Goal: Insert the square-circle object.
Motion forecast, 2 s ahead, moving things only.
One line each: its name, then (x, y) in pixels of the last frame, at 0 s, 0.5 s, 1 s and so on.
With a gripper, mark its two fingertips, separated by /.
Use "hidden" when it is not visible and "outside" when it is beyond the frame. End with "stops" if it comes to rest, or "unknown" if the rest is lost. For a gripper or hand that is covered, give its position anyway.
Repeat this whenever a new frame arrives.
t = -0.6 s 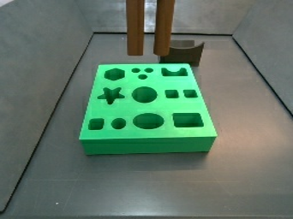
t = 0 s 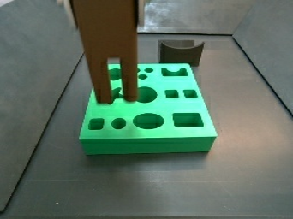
brown square-circle peg: (109, 37) (95, 69) (94, 80) (90, 89) (87, 99)
green shape sorting board: (147, 108) (146, 108) (145, 107) (141, 107) (139, 109)
robot gripper: (76, 28)/(140, 26) (67, 63)/(122, 62) (67, 75)/(119, 76) (66, 85)/(115, 85) (62, 94)/(111, 96)

